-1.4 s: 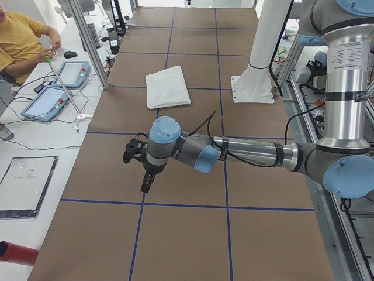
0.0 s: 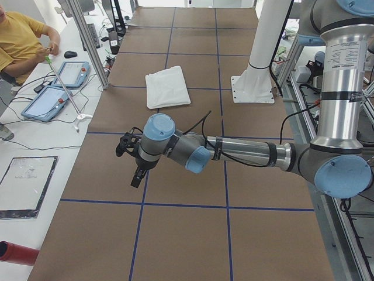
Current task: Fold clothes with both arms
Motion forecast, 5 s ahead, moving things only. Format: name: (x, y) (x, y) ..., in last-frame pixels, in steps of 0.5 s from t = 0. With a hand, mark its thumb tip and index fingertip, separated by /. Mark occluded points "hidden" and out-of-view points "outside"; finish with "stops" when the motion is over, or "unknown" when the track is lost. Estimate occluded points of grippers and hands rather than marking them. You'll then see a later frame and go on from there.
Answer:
human hand on the left: (48, 48)/(51, 52) (50, 49)/(53, 53) (50, 51)/(53, 55) (48, 53)/(51, 59) (46, 55)/(50, 64) stops

